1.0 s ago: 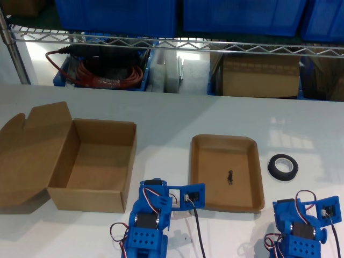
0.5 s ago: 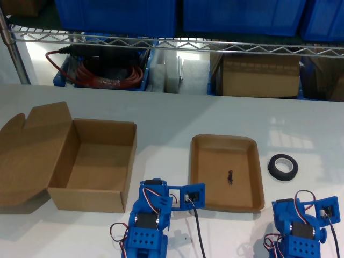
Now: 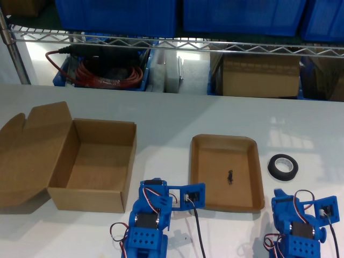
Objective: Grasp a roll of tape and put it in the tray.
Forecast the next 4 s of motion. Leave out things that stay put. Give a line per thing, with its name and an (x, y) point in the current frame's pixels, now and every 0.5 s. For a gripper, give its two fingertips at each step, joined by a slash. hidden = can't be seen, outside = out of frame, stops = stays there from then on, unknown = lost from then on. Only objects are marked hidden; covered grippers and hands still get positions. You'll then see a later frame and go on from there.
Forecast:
black tape roll: (283, 167) (283, 167) (283, 167) (285, 169) (270, 149) (231, 168) (215, 179) (214, 183) (214, 183)
right gripper: (278, 190)/(282, 208) (293, 168)/(294, 188) (288, 166)/(297, 178) (290, 172)/(294, 176) (275, 152)/(280, 156) (236, 171)/(242, 174) (222, 171)/(232, 177) (247, 177)/(256, 184) (280, 200)/(282, 204)

